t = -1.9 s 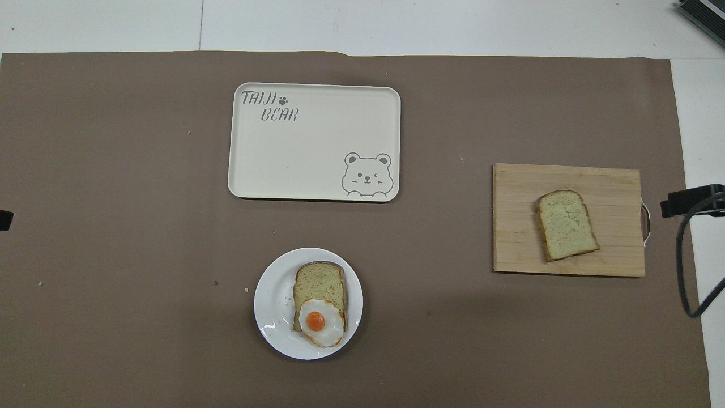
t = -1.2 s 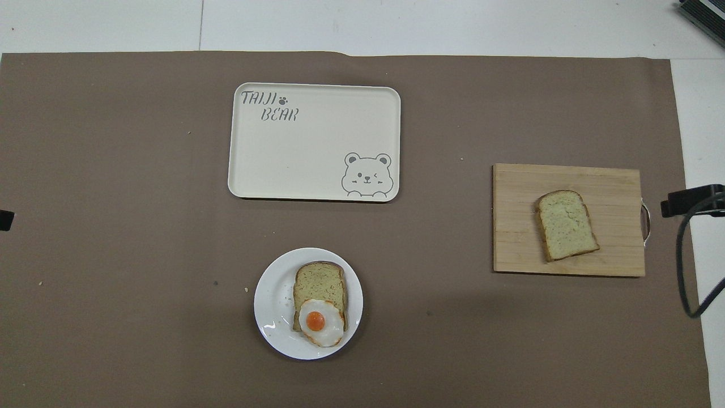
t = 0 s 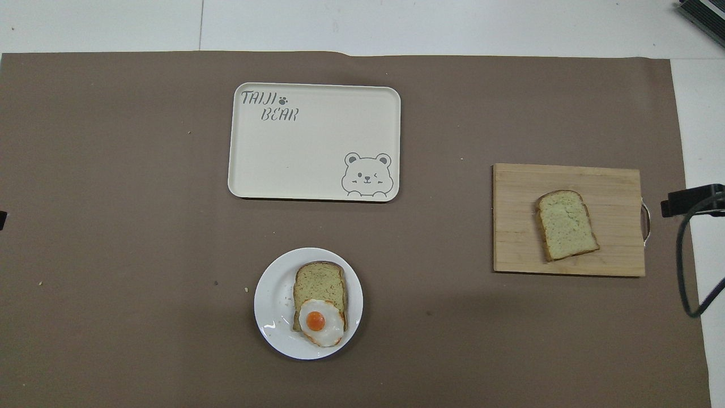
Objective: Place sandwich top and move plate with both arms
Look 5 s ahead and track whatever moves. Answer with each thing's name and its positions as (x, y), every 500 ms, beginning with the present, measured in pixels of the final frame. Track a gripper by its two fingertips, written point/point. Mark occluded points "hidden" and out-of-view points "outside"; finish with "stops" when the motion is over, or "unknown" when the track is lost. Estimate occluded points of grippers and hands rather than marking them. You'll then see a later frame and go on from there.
robot's right gripper: outside/(668, 209) outside/(667, 210) (724, 218)/(662, 217) outside/(669, 217) outside/(669, 216) outside/(670, 216) outside/(671, 216) outside/(675, 217) outside/(675, 217) outside/(669, 219) (702, 211)/(644, 213)

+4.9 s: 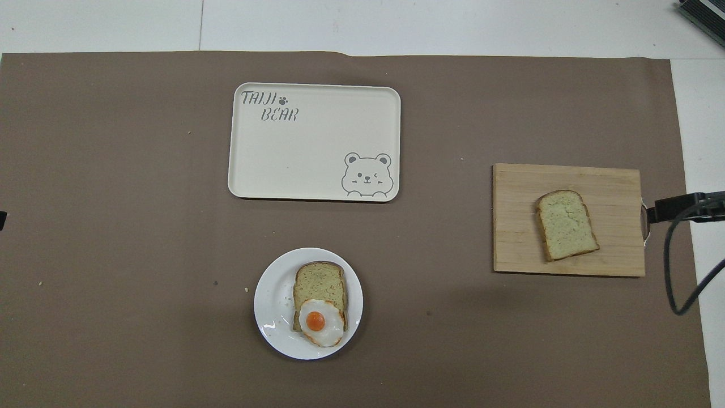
robot's left gripper: outside (11, 240)/outside (71, 290)/(9, 273) (70, 289)/(7, 273) (58, 258)/outside (45, 206)/outside (33, 204)/outside (27, 204)/outside (21, 210)/outside (23, 206)/outside (15, 204)/outside
robot's right gripper: (711, 213)/(651, 215) (669, 204)/(617, 206) (637, 190)/(593, 194) (621, 186)/(581, 192) (601, 189)/(566, 195) (597, 200)/(564, 207) (592, 205)/(562, 212) (579, 207)/(569, 210) (576, 208)/(572, 209) (576, 207)/(573, 208) (583, 201)/(579, 202)

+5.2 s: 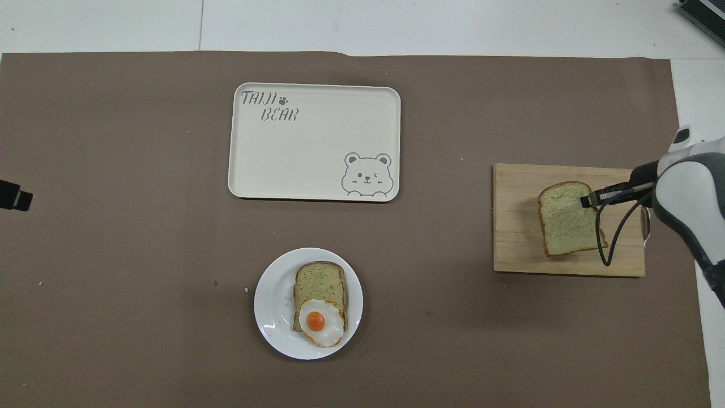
plain bread slice: (571, 219) (574, 221) (561, 235) (517, 245) (466, 254) (418, 262) (357, 274) (314, 295) (301, 305) stops
robot's right gripper: (587, 201)/(583, 202) (594, 204)/(591, 205) (582, 218)/(579, 218) (535, 227)/(531, 227) (486, 233)/(482, 233) (438, 243)/(434, 243) (379, 256)/(374, 256) (322, 279)/(318, 279) (317, 290)/(313, 290) (322, 290)/(317, 290) (326, 293)/(320, 293)

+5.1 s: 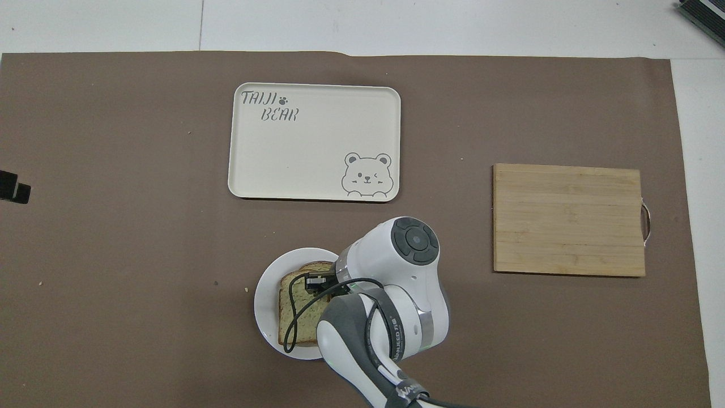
robot's left gripper: (13, 196)/outside (13, 196)/outside (13, 197)/outside (16, 198)/outside (34, 208)/outside (99, 231)/(43, 226) (186, 249)/(144, 247) (226, 269)/(192, 268) (242, 287)/(215, 284) (251, 295)/(228, 292) (267, 300)/(244, 297)
robot's right gripper: (330, 292)/(317, 292) (352, 284)/(312, 287) (383, 255)/(341, 261) (433, 244)/(388, 249) (466, 268)/(418, 276) (514, 259)/(465, 261) (573, 250)/(523, 243) (615, 248)/(562, 236) (635, 236)/(580, 226) (686, 238)/(629, 231) outside/(663, 217)

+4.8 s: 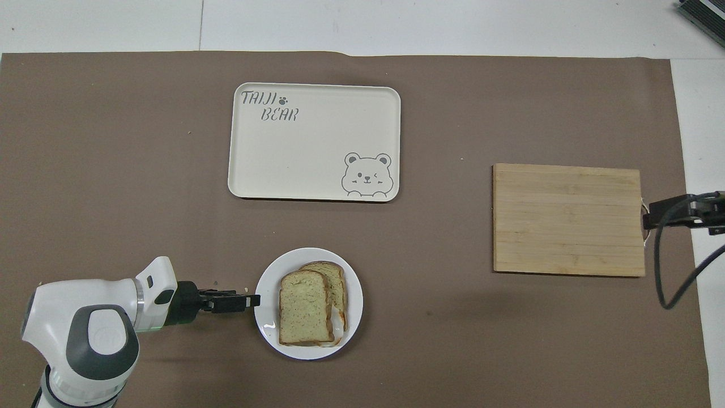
plain bread slice: (306, 307) (306, 307) (306, 307) (306, 307) (311, 310) (322, 317) (327, 300) (304, 243) (295, 178) (308, 141) (318, 144)
round white plate: (308, 304) (308, 304) (308, 304) (308, 304) (314, 305) (324, 312) (330, 296) (308, 240) (300, 176) (311, 139) (320, 142)
bread slice with fried egg: (321, 303) (321, 303) (321, 303) (321, 303) (325, 304) (336, 311) (342, 296) (321, 241) (311, 177) (322, 140) (331, 144)
robot's left gripper: (254, 299)/(232, 295) (272, 304)/(249, 300) (271, 308)/(251, 305) (270, 308)/(259, 306) (271, 311)/(269, 311) (280, 318)/(278, 317) (287, 308)/(286, 308) (261, 242)/(260, 242) (252, 179)/(251, 180) (267, 140)/(266, 141) (279, 149)/(278, 149)
robot's right gripper: (710, 227)/(648, 222) outside/(677, 217) outside/(700, 226) outside/(680, 217) outside/(668, 212) outside/(668, 212) stops

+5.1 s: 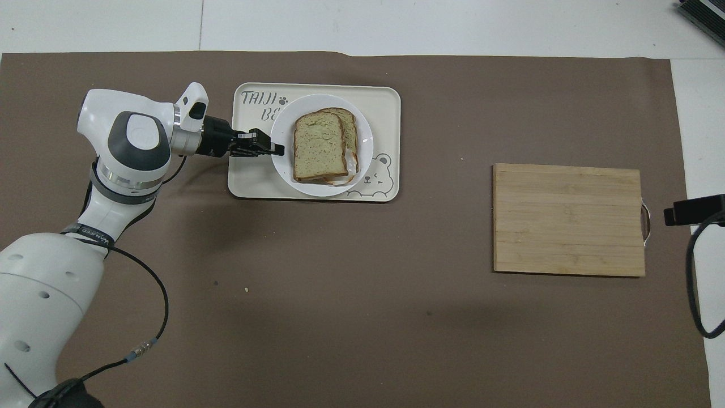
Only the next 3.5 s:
robot's left gripper: (279, 150)/(278, 151) (273, 151)/(264, 155) (218, 135)/(181, 130) (134, 143)/(81, 126) outside outside outside outside

